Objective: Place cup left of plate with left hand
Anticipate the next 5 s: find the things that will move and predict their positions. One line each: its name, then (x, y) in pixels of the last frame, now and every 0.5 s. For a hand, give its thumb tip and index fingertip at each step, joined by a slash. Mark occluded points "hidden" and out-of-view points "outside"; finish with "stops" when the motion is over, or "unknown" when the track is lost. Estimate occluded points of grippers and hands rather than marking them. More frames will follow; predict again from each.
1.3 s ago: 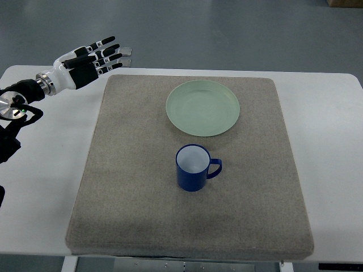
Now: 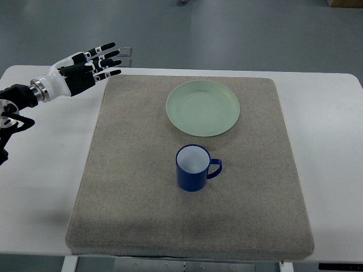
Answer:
black and white robot hand: (112, 61)/(115, 44) (126, 101)/(133, 75) (143, 138)/(156, 102) (162, 164)/(176, 122) (172, 174)/(187, 131) (179, 178)/(195, 134) (185, 181)/(202, 137) (191, 184)/(208, 139) (196, 185)/(213, 143) (198, 184)/(214, 150) (198, 179)/(213, 150)

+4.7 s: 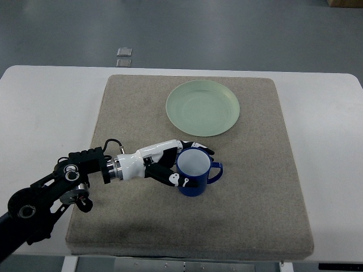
blue mug with white interior: (196, 171) (187, 155) (153, 116) (117, 103) (110, 101) (110, 103) (113, 107) stops
black and white robot hand: (198, 184)/(214, 153) (190, 166)/(205, 137) (158, 123)/(168, 95) (126, 106)/(128, 81) (120, 102)/(119, 78) (121, 104)/(120, 81) (123, 109)/(123, 85) (118, 104)/(116, 75) (99, 80)/(94, 48) (87, 51)/(81, 23) (87, 34)/(83, 16)

